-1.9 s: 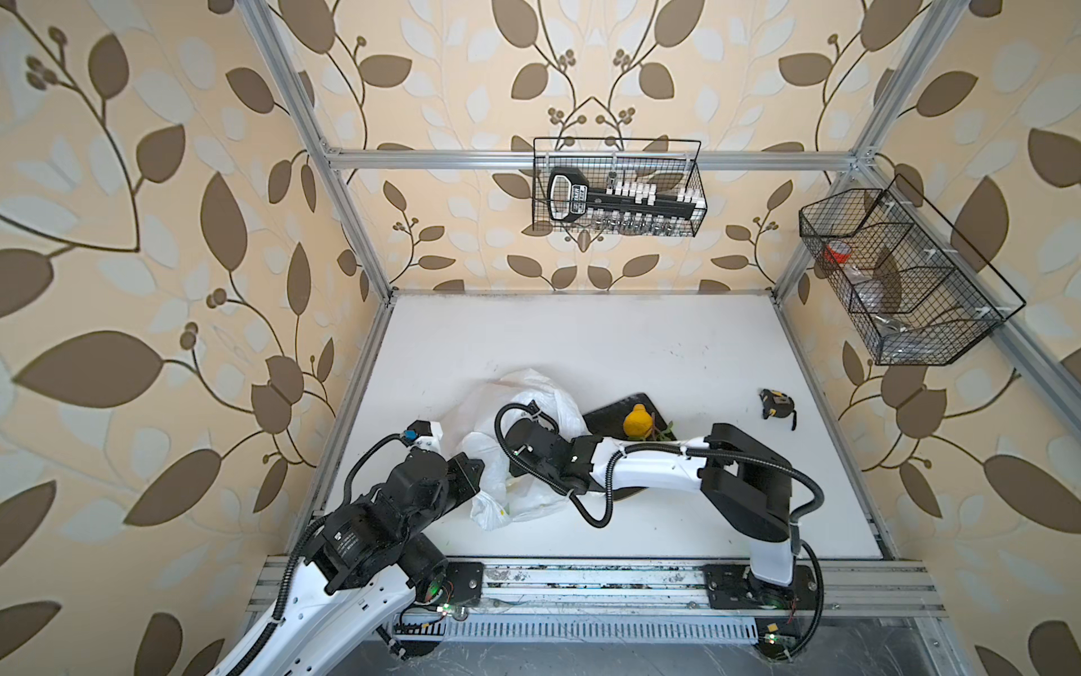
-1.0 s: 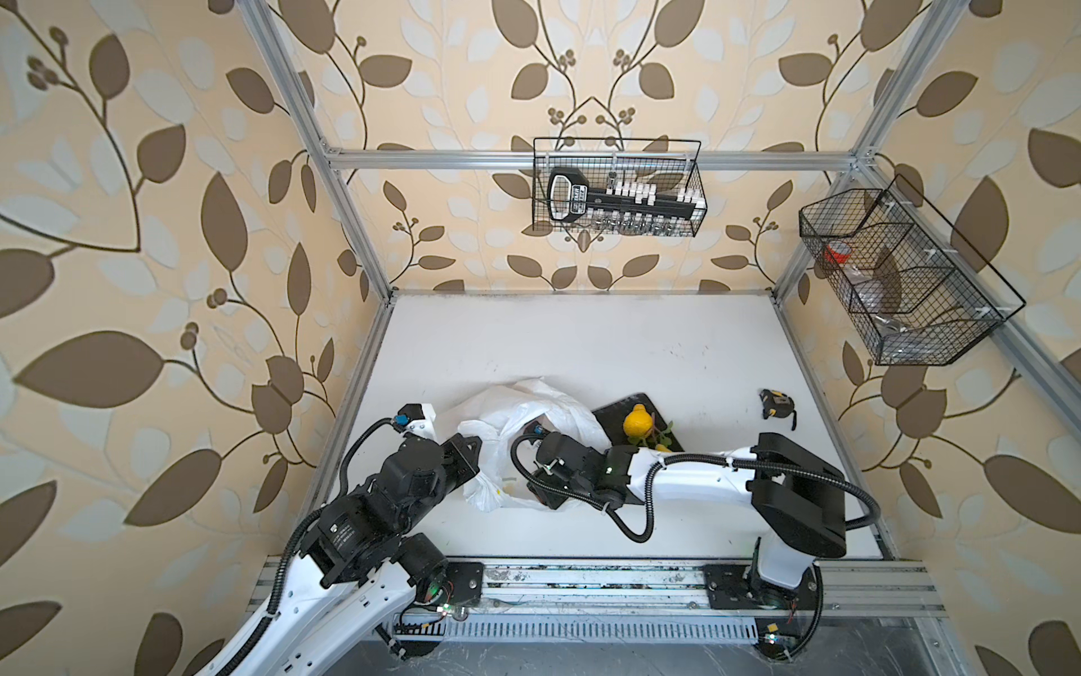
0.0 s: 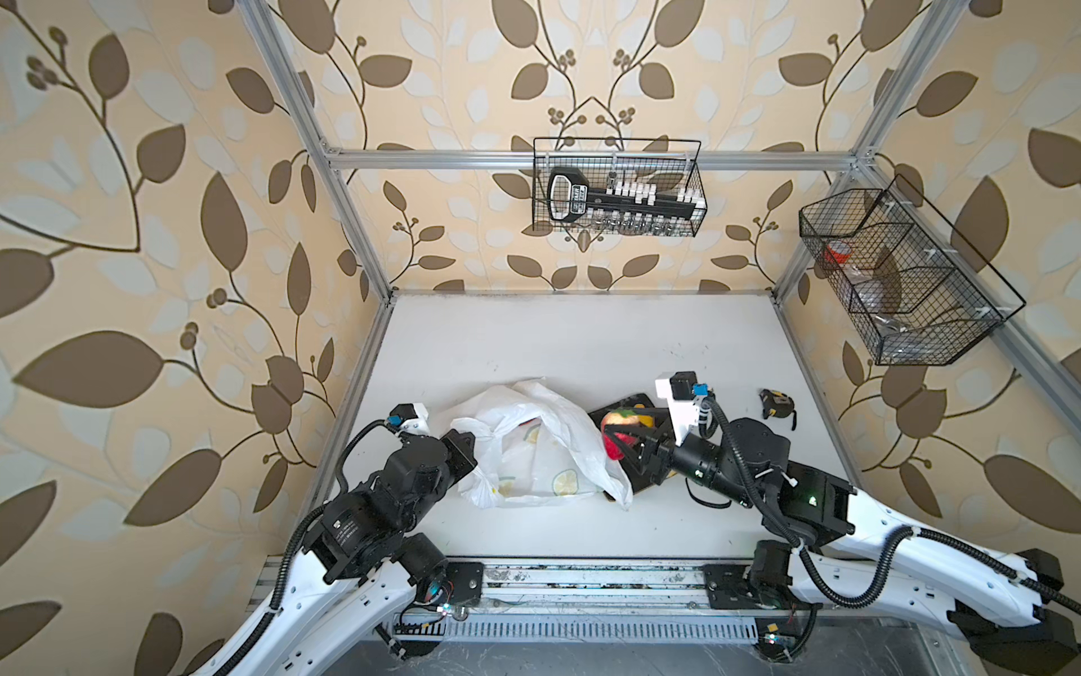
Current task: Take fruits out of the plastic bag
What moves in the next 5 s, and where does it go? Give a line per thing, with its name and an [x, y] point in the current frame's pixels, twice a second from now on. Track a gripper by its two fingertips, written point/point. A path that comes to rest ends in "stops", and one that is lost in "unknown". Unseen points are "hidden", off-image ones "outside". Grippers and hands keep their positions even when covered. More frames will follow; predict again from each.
white plastic bag: [532, 443] [530, 444] [527, 444] [521, 444] [516, 443] [514, 443] [512, 443] [510, 441] [508, 432] [507, 425] [509, 423]
red and yellow mango: [620, 434] hidden hidden hidden [630, 468] hidden hidden hidden hidden [630, 470] [630, 470]
robot's left gripper: [472, 437]/[473, 436] [467, 441]/[468, 441] [466, 445]/[467, 444] [467, 446]/[468, 445] [469, 447]/[470, 446] [463, 451]/[465, 450] [455, 458]/[456, 458] [458, 463]/[459, 463] [470, 462]/[471, 461] [476, 463]/[478, 462] [471, 468]/[497, 456]
robot's right gripper: [605, 428]/[620, 415] [626, 451]/[647, 447] [614, 464]/[640, 456] [616, 436]/[647, 426] [548, 508]/[559, 479] [512, 485]/[523, 470] [518, 474]/[525, 458] [501, 459]/[522, 442] [498, 422]/[522, 424] [509, 397]/[531, 407] [506, 389]/[526, 401]

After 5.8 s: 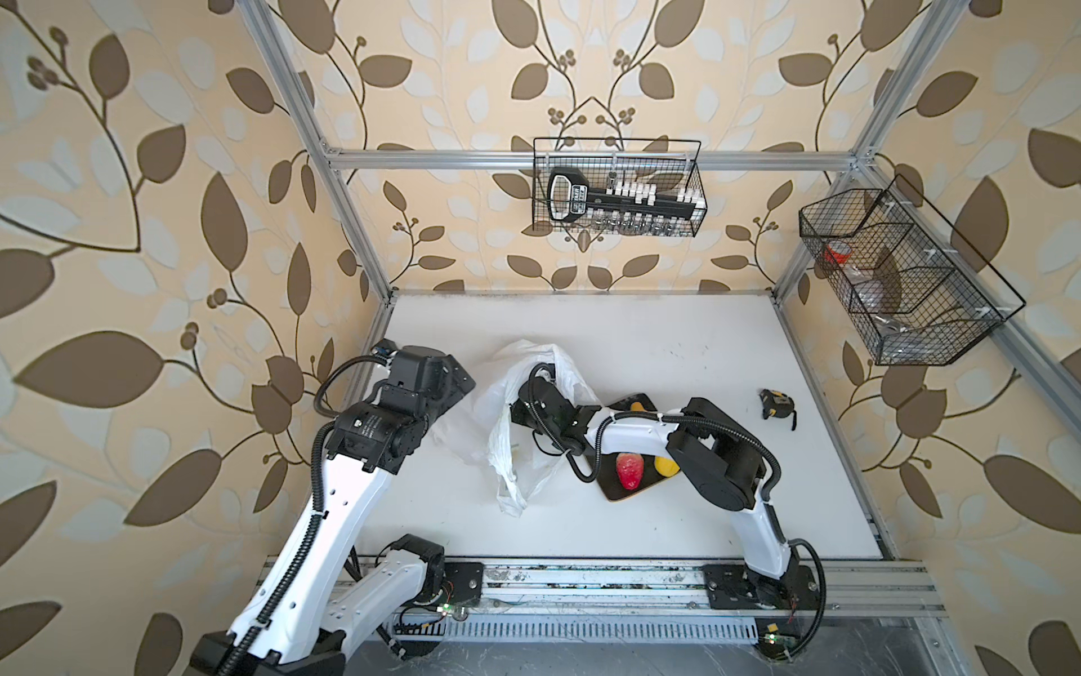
robot's left gripper: [419, 403]/[459, 371] [421, 446]/[438, 402] [438, 426]/[441, 407] [446, 369]/[447, 367] [462, 371]/[463, 370] [467, 401]/[468, 400] [488, 382]/[489, 381] [448, 430]/[458, 420] [429, 421]/[462, 395] [511, 458]/[545, 454] [543, 500]/[582, 513]
robot's right gripper: [499, 396]/[522, 404] [495, 399]/[518, 407] [492, 404]/[515, 410] [499, 392]/[523, 400] [504, 397]/[530, 404] [494, 405]/[523, 406] [500, 410]/[531, 409] [504, 426]/[533, 419] stops

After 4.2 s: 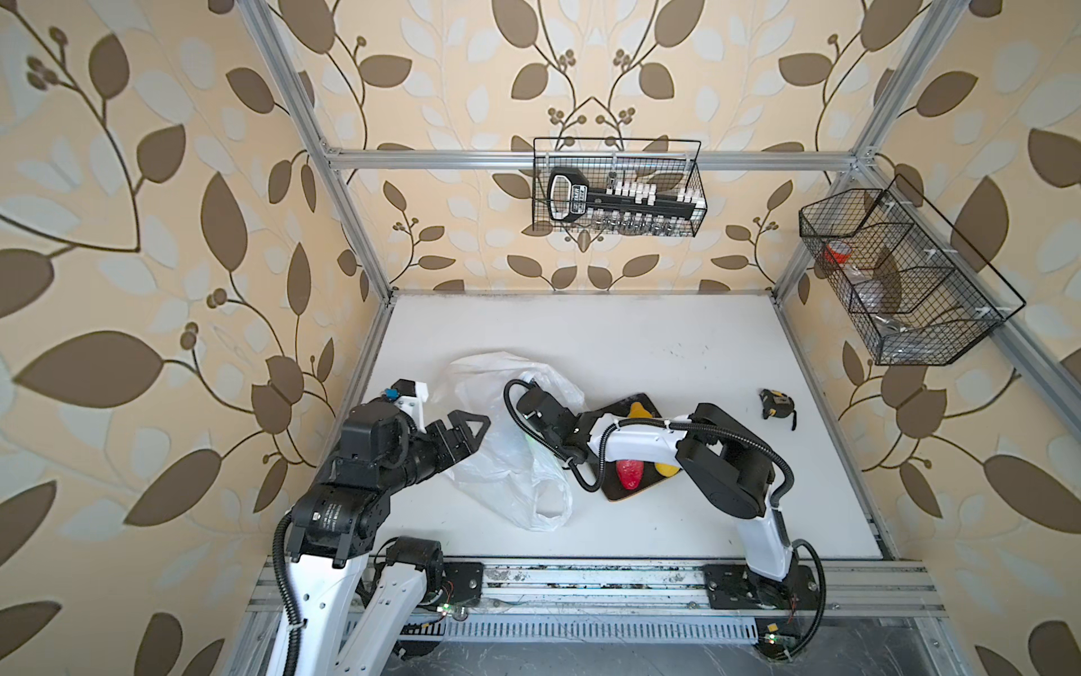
white plastic bag: [510, 436] [502, 431] [500, 428] [499, 425] [498, 423] [498, 424] [493, 419] [484, 416] stops
robot's left gripper: [458, 439]/[489, 420] [529, 476]/[563, 480] [554, 482]/[592, 494] [552, 482]/[584, 495] [518, 483]/[560, 497] [518, 477]/[556, 485] [527, 471]/[528, 471] [493, 479]/[495, 479] [489, 484]/[490, 483] [485, 482]/[486, 482] [482, 476]/[483, 476]
robot's right gripper: [495, 432]/[523, 424] [497, 428]/[524, 421] [500, 425]/[527, 420] [498, 424]/[524, 419] [494, 416]/[520, 413] [493, 417]/[518, 415] [492, 418]/[518, 416] [489, 424]/[517, 420] [482, 422]/[511, 416] [494, 424]/[512, 419] [507, 455]/[524, 447]

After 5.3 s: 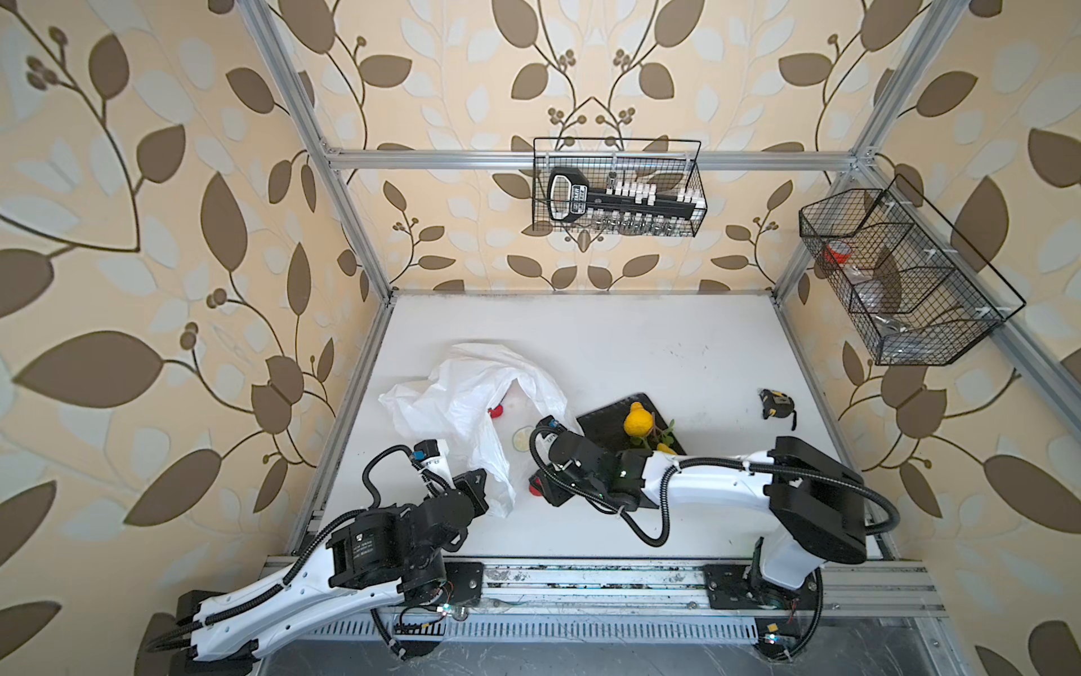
pinkish red apple: [540, 483] [600, 453] [597, 443] [595, 433] stops
robot's right gripper: [532, 481]/[548, 471] [593, 448]/[611, 442] [599, 427]/[616, 424] [588, 416]/[617, 412] [538, 464]/[556, 437] [501, 443]/[509, 417] [497, 438]/[506, 413] [485, 447]/[501, 441] [472, 415]/[493, 428] [467, 404]/[488, 423] [472, 411]/[482, 419]

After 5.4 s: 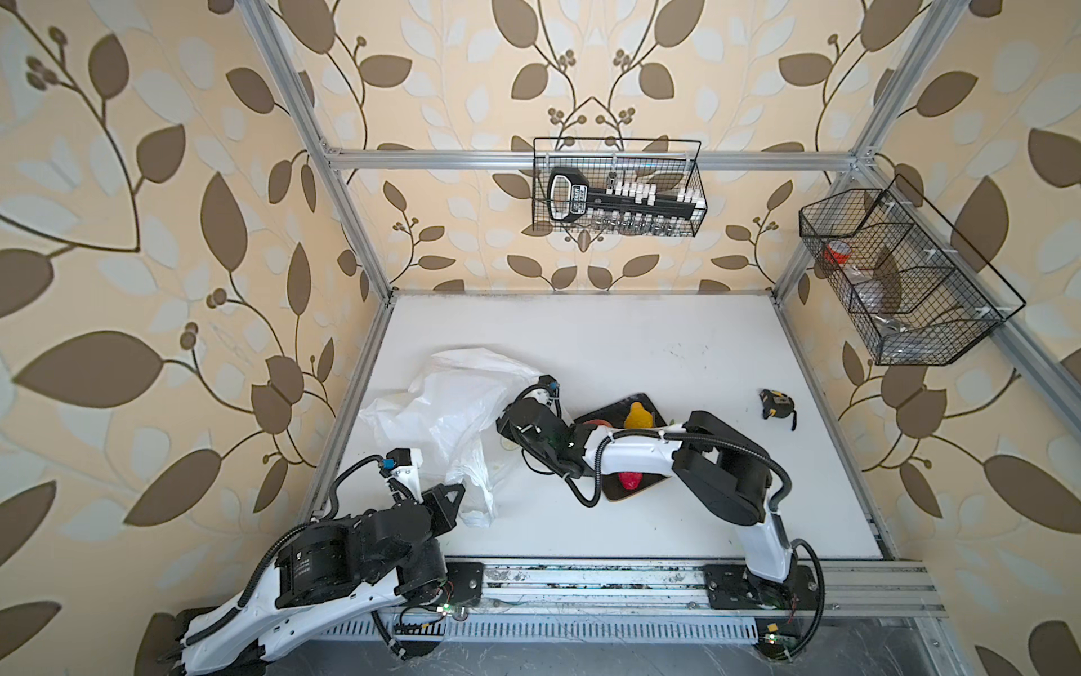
white plastic bag: [459, 426] [469, 430] [474, 435] [474, 436] [473, 438] [477, 436] [498, 431] [500, 437] [493, 442] [489, 447] [485, 450]
robot's left gripper: [461, 489]/[462, 489] [469, 486]/[484, 482] [426, 450]/[472, 440] [455, 382]/[508, 371] [414, 402]/[444, 370] [450, 385]/[452, 383] [490, 372]/[491, 371] [469, 401]/[470, 401] [452, 408]/[486, 385] [474, 435]/[512, 422] [484, 492]/[531, 480]
robot's right gripper: [496, 411]/[506, 417] [489, 416]/[501, 421] [493, 420]/[506, 426] [488, 424]/[503, 429] [486, 425]/[501, 430] [484, 425]/[499, 430] [496, 413]/[516, 419] [506, 423]/[530, 426] [509, 430]/[534, 423] [503, 442]/[525, 433] [501, 444]/[522, 437]

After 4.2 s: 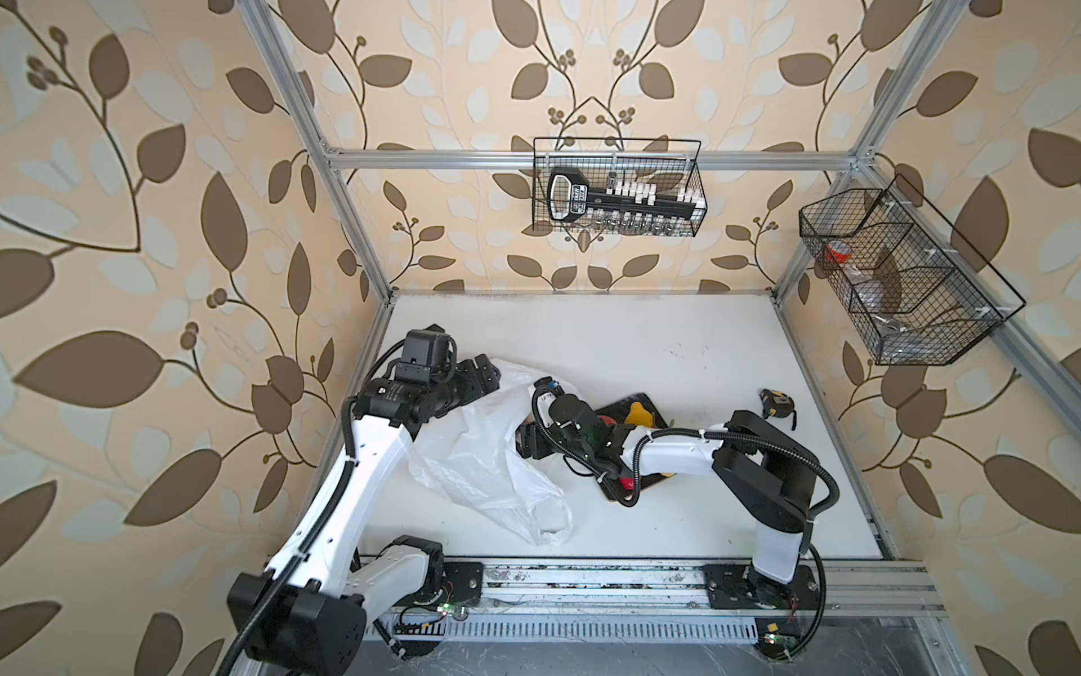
small red fruit: hidden [525, 429] [526, 429] [527, 429] hidden hidden hidden [514, 459] [551, 465] hidden hidden
robot's left gripper: [462, 393]/[499, 374] [470, 464]/[513, 449] [488, 498]/[533, 488] [508, 496]/[513, 495] [505, 500]/[507, 500] [505, 498]/[507, 497] [498, 498]/[499, 498] [488, 494]/[490, 494] [497, 487]/[498, 487] stops
robot's right gripper: [507, 435]/[530, 427] [501, 444]/[522, 436] [501, 444]/[522, 438] [501, 445]/[520, 439] [492, 450]/[515, 446] [472, 458]/[498, 452] [476, 453]/[493, 448] [506, 458]/[523, 452] [549, 469]/[565, 464] [609, 458]/[627, 455] [603, 458]/[632, 453]

